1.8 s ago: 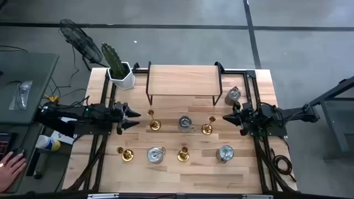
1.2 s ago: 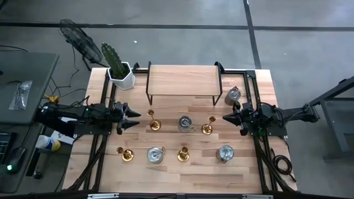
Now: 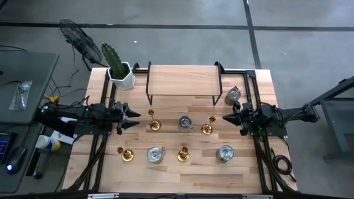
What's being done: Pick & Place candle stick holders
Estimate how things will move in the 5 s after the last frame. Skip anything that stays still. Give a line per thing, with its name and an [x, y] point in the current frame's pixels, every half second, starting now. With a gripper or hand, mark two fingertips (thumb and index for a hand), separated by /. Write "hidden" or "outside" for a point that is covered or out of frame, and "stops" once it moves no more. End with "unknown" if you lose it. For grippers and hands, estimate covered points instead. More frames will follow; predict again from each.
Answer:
robot's right gripper: [223, 118]/[223, 118] [223, 118]/[223, 118] [223, 118]/[223, 118] [223, 118]/[223, 118] [223, 118]/[223, 118] [223, 118]/[223, 118] [223, 118]/[223, 118] [223, 118]/[223, 118] [224, 112]/[224, 112] [230, 101]/[230, 101] [236, 93]/[236, 93]

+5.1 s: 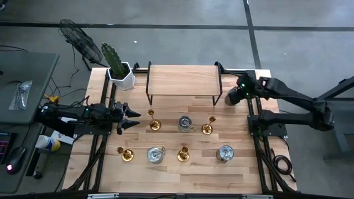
silver metal cup candle holder: [233, 96] [233, 96] [233, 96] [233, 96] [233, 96] [233, 96] [236, 95] [238, 95] [238, 83] [228, 67] [216, 63]
hand on the right: outside outside [252, 198]/[268, 198] [247, 198]/[263, 197] [243, 198]/[259, 197] [240, 198]/[256, 196] [245, 198]/[260, 197] [250, 198]/[265, 198] [260, 198]/[274, 198] [262, 198]/[277, 198] [240, 198]/[255, 191]
robot's right gripper: [236, 92]/[237, 92] [235, 90]/[246, 90] [229, 89]/[241, 91] [227, 91]/[240, 93] [225, 95]/[238, 96] [225, 95]/[238, 96] [227, 96]/[239, 96] [231, 95]/[243, 96] [233, 83]/[245, 84] [225, 66]/[237, 66] [209, 63]/[220, 60]

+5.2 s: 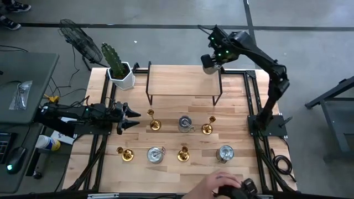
hand on the right: [227, 198]/[241, 186] [225, 194]/[233, 179] [222, 191]/[230, 177] [222, 192]/[230, 177] [223, 193]/[232, 179] [227, 198]/[240, 186] outside outside outside outside outside
robot's right gripper: [207, 66]/[218, 63] [208, 67]/[219, 63] [207, 68]/[218, 64] [207, 68]/[218, 64] [206, 67]/[219, 63] [209, 67]/[222, 63] [216, 76]/[228, 68] [223, 91]/[233, 80] [234, 111]/[241, 100] [241, 133]/[245, 121] [237, 149]/[234, 134]

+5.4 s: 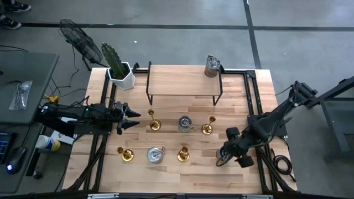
silver metal cup candle holder: [225, 154] [225, 154] hidden hidden hidden hidden [230, 146] [233, 133] [230, 115] [221, 99] [212, 84]
robot's right gripper: [235, 162]/[228, 146] [228, 162]/[223, 146] [227, 161]/[222, 146] [226, 163]/[222, 148] [225, 162]/[223, 148] [222, 160]/[225, 147] [227, 153]/[234, 143] [232, 136]/[239, 128] [228, 114]/[235, 107] [212, 91]/[223, 88] [203, 81]/[215, 80]

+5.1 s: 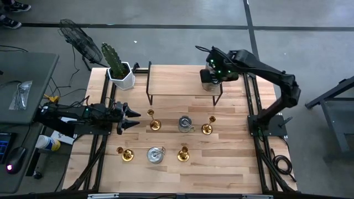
robot's right gripper: [205, 81]/[217, 81] [207, 79]/[219, 80] [208, 80]/[220, 80] [207, 80]/[220, 80] [206, 81]/[219, 79] [206, 79]/[220, 78] [208, 78]/[222, 76] [208, 77]/[222, 75] [207, 78]/[221, 76] [205, 78]/[219, 75] [205, 77]/[218, 74]

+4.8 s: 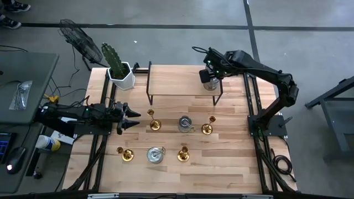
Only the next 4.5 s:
robot's right gripper: [205, 78]/[219, 75] [205, 76]/[219, 73] [210, 79]/[223, 74] [221, 102]/[232, 93] [221, 120]/[225, 108] [213, 128]/[215, 116] [205, 130]/[208, 118] [204, 131]/[207, 119] [204, 127]/[206, 120] [204, 125]/[206, 121]

